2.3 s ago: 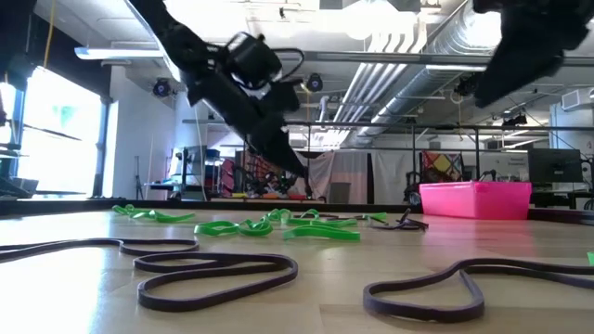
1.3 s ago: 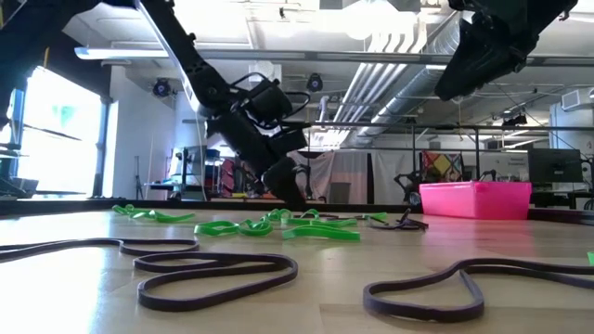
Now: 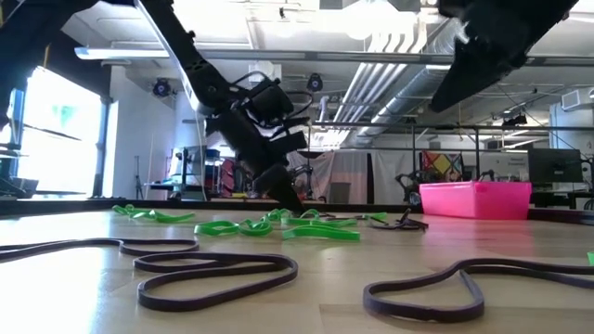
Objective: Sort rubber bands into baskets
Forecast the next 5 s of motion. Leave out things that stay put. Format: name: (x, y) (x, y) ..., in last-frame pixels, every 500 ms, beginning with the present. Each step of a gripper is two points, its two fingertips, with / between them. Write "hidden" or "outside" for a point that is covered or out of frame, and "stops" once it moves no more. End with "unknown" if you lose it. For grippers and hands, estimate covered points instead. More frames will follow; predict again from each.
dark purple rubber band: (317, 216) (325, 185) (331, 169) (346, 147) (357, 130) hidden hidden hidden hidden hidden hidden
robot's left gripper: (304, 211)/(304, 211) (318, 157)/(318, 157) (328, 124)/(328, 124) (330, 122)/(329, 121) (340, 107)/(335, 98) (336, 114)/(331, 106) (332, 121)/(327, 113) stops
robot's right gripper: (430, 110)/(435, 111) (360, 141)/(369, 138) (331, 134)/(341, 133) (340, 128)/(340, 128) (430, 79)/(430, 79) outside outside outside outside outside outside

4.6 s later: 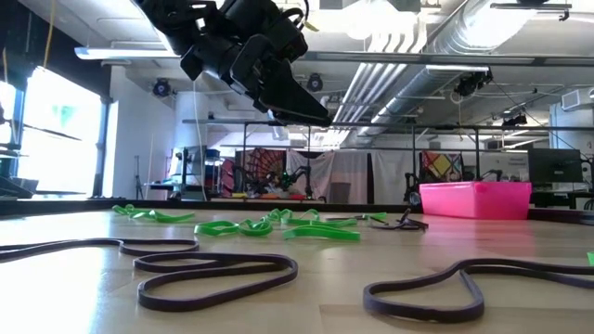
dark purple rubber band: (403, 223) (403, 223) (403, 223) (403, 223) (403, 223) (403, 223) (403, 223) (403, 220) (404, 208) (404, 195) (416, 179)
dark purple rubber band: (388, 222) (388, 222) (388, 222) (388, 222) (388, 222) (388, 222) (388, 222) (388, 221) (387, 216) (387, 212) (382, 209)
robot's left gripper: (331, 123)/(327, 116) (328, 127)/(324, 121) (325, 133)/(322, 127) (323, 136)/(321, 131) (323, 137)/(321, 132) (318, 145)/(317, 144) (297, 171)/(296, 171) stops
robot's right gripper: outside outside outside outside (523, 187)/(523, 187) (430, 172)/(430, 172) (405, 198)/(407, 197) (409, 215)/(402, 205) (410, 220)/(406, 216) (401, 193)/(401, 193) (414, 112)/(414, 112)

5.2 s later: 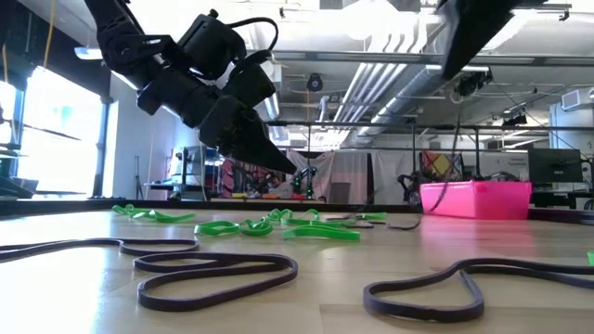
dark purple rubber band: (375, 212) (382, 224) stops
robot's left gripper: (296, 172)/(296, 172) (296, 172)/(296, 172) (296, 172)/(296, 172) (296, 172)/(296, 172) (296, 171)/(296, 171) (297, 171)/(297, 171) (304, 159)/(304, 159) (326, 133)/(328, 130) (325, 135)/(328, 131) (333, 128)/(335, 123) (373, 182)/(381, 182)
robot's right gripper: (445, 80)/(445, 80) outside outside outside outside outside outside outside outside outside outside

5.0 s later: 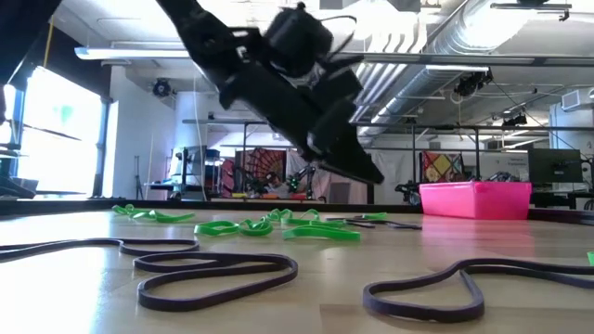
dark purple rubber band: (382, 224) (382, 224) (383, 224) (383, 221) (375, 206) (377, 193) (381, 180) (412, 145) (522, 48) hidden hidden
robot's left gripper: (373, 182)/(381, 182) (370, 200)/(378, 200) (370, 225)/(378, 226) (378, 225)/(379, 225) (368, 197)/(368, 197) (378, 169)/(378, 169) (381, 165)/(381, 165) (386, 123)/(388, 119) (387, 122)/(388, 115) (372, 145)/(372, 141) (362, 162)/(362, 159)
robot's right gripper: outside (507, 93)/(509, 100) (454, 158)/(455, 158) (430, 147)/(432, 147) (427, 176)/(427, 176) (383, 163)/(392, 168) (383, 174)/(384, 175) (401, 154)/(401, 154) outside outside outside

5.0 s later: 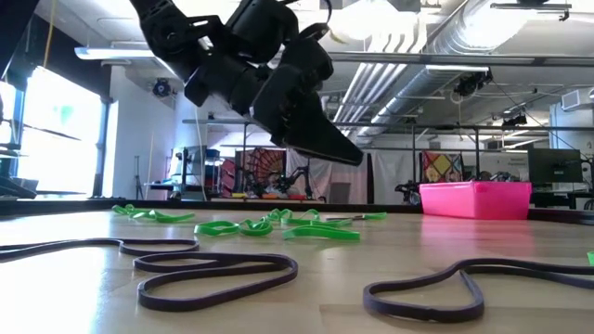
dark purple rubber band: (93, 248) (93, 248) (93, 248) (93, 248) (93, 248) (92, 247) (131, 224) (255, 152) (410, 51) (411, 39) (422, 45)
robot's left gripper: (362, 162)/(362, 159) (363, 162)/(366, 158) (347, 152)/(347, 151) (217, 150)/(201, 146) (134, 203)/(101, 206) (114, 251)/(96, 256) (153, 184)/(153, 184) (272, 100)/(272, 100) outside outside outside
robot's right gripper: outside outside outside outside outside outside outside outside (464, 25)/(457, 43) outside outside

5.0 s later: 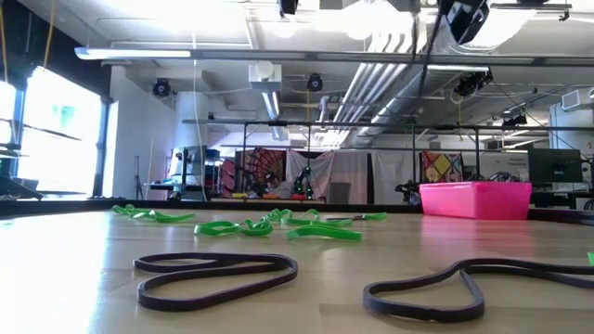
dark purple rubber band: (422, 45) (492, 37) hidden hidden hidden hidden hidden hidden hidden hidden hidden
dark purple rubber band: (214, 277) (214, 277) (214, 277) (214, 277) (214, 277) (214, 277) (213, 270) (245, 257) (366, 163) (426, 72) (416, 40)
robot's left gripper: outside outside outside outside outside (289, 127)/(278, 115) (256, 259)/(241, 271) (245, 244)/(244, 245) (392, 46)/(392, 46) outside outside
robot's right gripper: outside outside outside outside outside outside outside outside (499, 18)/(475, 58) outside/(429, 20) outside

